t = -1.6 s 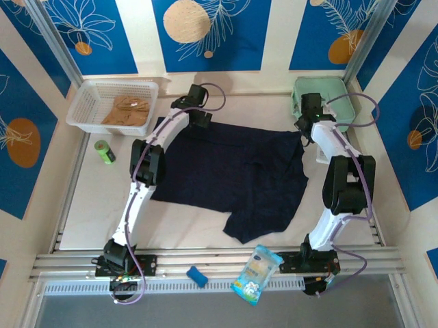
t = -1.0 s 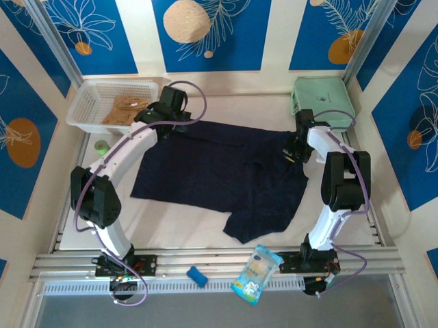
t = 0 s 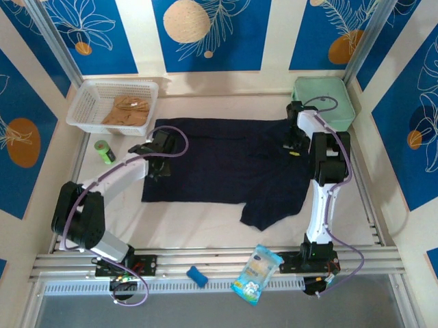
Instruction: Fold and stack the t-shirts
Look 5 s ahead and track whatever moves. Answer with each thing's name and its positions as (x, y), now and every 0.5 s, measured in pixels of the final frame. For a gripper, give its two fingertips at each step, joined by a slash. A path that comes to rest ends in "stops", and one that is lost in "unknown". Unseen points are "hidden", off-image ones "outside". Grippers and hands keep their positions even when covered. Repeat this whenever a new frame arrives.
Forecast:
navy blue t-shirt: (234, 167) (235, 167) (236, 167) (235, 167) (233, 167) (233, 167) (234, 167) (234, 166) (231, 162) (229, 159) (228, 157)
robot's left gripper: (147, 168)/(162, 168) (137, 201)/(148, 198) (140, 204)/(149, 198) (141, 203)/(150, 197) (146, 198)/(146, 198) (148, 196)/(148, 196) (157, 174)/(157, 174) (157, 175)/(158, 175) (157, 175)/(157, 175) (155, 179)/(156, 178) (154, 179)/(154, 179)
robot's right gripper: (296, 154)/(296, 154) (291, 146)/(297, 147) (284, 145)/(290, 146) (281, 147)/(287, 147) (280, 131)/(290, 131) (264, 183)/(275, 165) (285, 225)/(283, 208) (276, 212)/(275, 203) (272, 189)/(272, 189) (266, 166)/(267, 161) (267, 163)/(270, 156)

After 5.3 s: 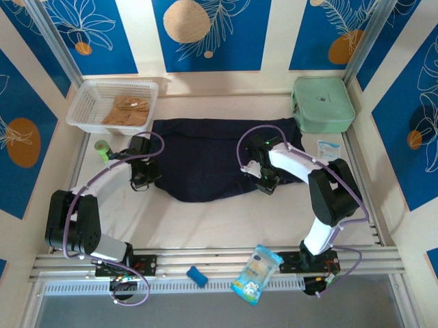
robot's right gripper: (271, 190)/(275, 182) (270, 184)/(274, 178) (247, 156)/(251, 152) (253, 159)/(258, 153) (247, 175)/(253, 169) (249, 173)/(254, 167) (249, 173)/(254, 168) (254, 170)/(255, 168) (254, 169)/(257, 166) (253, 165)/(255, 163) (262, 155)/(262, 155)

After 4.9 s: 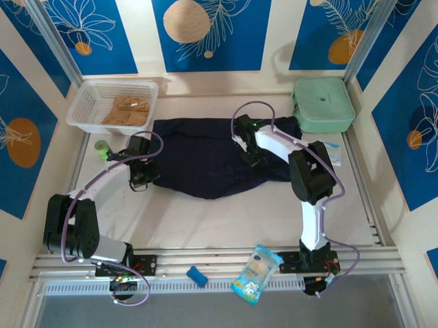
robot's left gripper: (152, 178)/(152, 177) (149, 176)/(149, 176) (146, 186)/(146, 186) (145, 186)/(145, 186) (149, 166)/(150, 166) (151, 159)/(151, 159) (150, 156)/(150, 156) (145, 157)/(154, 155) (138, 153)/(156, 149) (144, 151)/(162, 148) (166, 160)/(176, 159)
robot's right gripper: (258, 160)/(258, 160) (282, 141)/(282, 141) (291, 157)/(291, 157) (298, 160)/(298, 160) (293, 139)/(293, 139) (288, 130)/(289, 130) (286, 126)/(286, 126) (286, 124)/(286, 124) (281, 119)/(281, 119) (282, 124)/(288, 121) (299, 156)/(306, 156)

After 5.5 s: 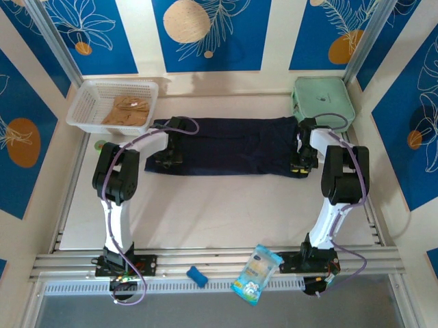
navy blue t-shirt: (229, 147) (228, 147) (227, 146) (227, 146) (227, 146) (223, 148) (219, 160) (226, 169) (228, 171) stops
robot's left gripper: (164, 163)/(172, 163) (163, 164)/(171, 164) (158, 165)/(172, 166) (168, 120)/(181, 121) (169, 131)/(176, 132) (166, 152)/(172, 153) (170, 186)/(177, 187) (196, 205)/(207, 206) (190, 184)/(203, 184) (187, 193)/(198, 194) (191, 198)/(202, 197)
robot's right gripper: (297, 171)/(302, 171) (305, 162)/(305, 162) (300, 156)/(307, 155) (290, 155)/(291, 156) (280, 167)/(280, 167) (278, 154)/(278, 154) (270, 130)/(271, 130) (266, 124)/(267, 125) (272, 123)/(272, 123) (261, 159)/(261, 159) (256, 150)/(256, 150)

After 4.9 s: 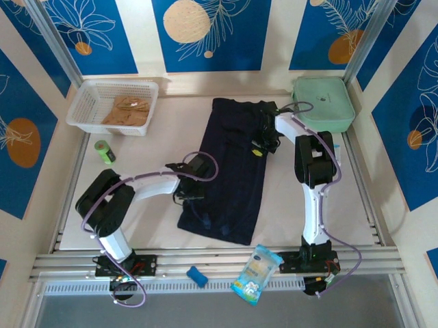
robot's left gripper: (189, 196)/(200, 196) (197, 198)/(207, 196) (192, 178)/(217, 180) (189, 132)/(208, 157) (193, 194)/(188, 221) (204, 220)/(191, 240) (207, 222)/(197, 238) (206, 225)/(198, 237) (203, 228)/(197, 236) (203, 226)/(202, 227) (197, 218)/(197, 218)
robot's right gripper: (257, 154)/(257, 154) (254, 144)/(254, 145) (261, 114)/(264, 115) (270, 139)/(289, 123) (270, 221)/(267, 202) (276, 235)/(269, 219) (271, 234)/(267, 224) (271, 233)/(269, 228) (270, 231)/(269, 228) (269, 228)/(269, 228) (268, 217)/(268, 217)

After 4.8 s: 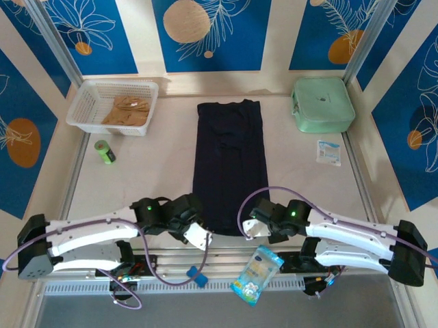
navy blue t-shirt: (230, 169) (230, 157) (231, 149) (231, 147) stops
robot's left gripper: (199, 225)/(199, 225) (197, 197)/(197, 198) (203, 159)/(203, 159) (205, 152)/(205, 152) (205, 152)/(205, 152) (202, 141)/(203, 155) (178, 98)/(193, 118) (183, 124)/(189, 153) (203, 178)/(191, 200) (205, 178)/(193, 197) (203, 179)/(195, 192)
robot's right gripper: (270, 226)/(269, 226) (264, 184)/(264, 184) (267, 152)/(267, 151) (264, 146)/(264, 146) (262, 149)/(262, 148) (259, 148)/(263, 142) (265, 124)/(278, 110) (269, 170)/(271, 149) (271, 193)/(269, 176) (271, 191)/(268, 177) (271, 189)/(268, 179)

